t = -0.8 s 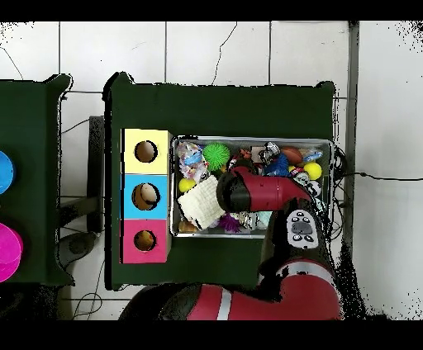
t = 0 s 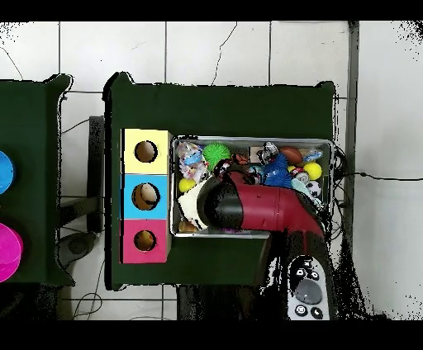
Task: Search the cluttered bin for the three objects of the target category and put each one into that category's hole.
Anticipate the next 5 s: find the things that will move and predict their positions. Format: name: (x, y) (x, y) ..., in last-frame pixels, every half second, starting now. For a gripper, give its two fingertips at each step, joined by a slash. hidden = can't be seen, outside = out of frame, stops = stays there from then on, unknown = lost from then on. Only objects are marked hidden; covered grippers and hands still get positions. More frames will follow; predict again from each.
red and orange snack packet: (239, 162) (219, 188) (191, 209) (171, 230) (153, 248) (153, 257) (148, 260) (137, 264) hidden hidden hidden
gripper: (245, 163)/(245, 163) (219, 180)/(219, 180) (190, 202)/(190, 203) (175, 228)/(175, 228) (161, 251)/(161, 251) (161, 261)/(161, 262) (155, 263)/(155, 264) (140, 269)/(140, 269) (137, 262)/(137, 262) (139, 244)/(140, 244) (141, 236)/(144, 240)

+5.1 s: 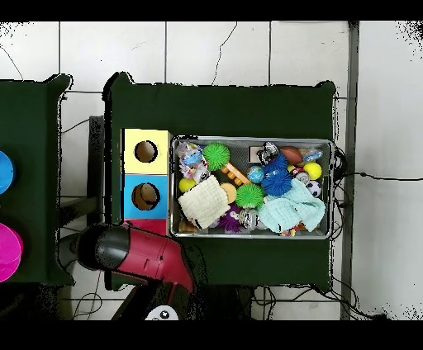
gripper: (141, 234)/(147, 241) (146, 230)/(155, 241) (153, 222)/(162, 232) (153, 218)/(159, 224) (155, 221)/(155, 221) (157, 227)/(157, 227) (159, 241)/(159, 241) (152, 245)/(152, 245) (143, 254)/(143, 254) (158, 240)/(158, 240) (172, 227)/(172, 227)

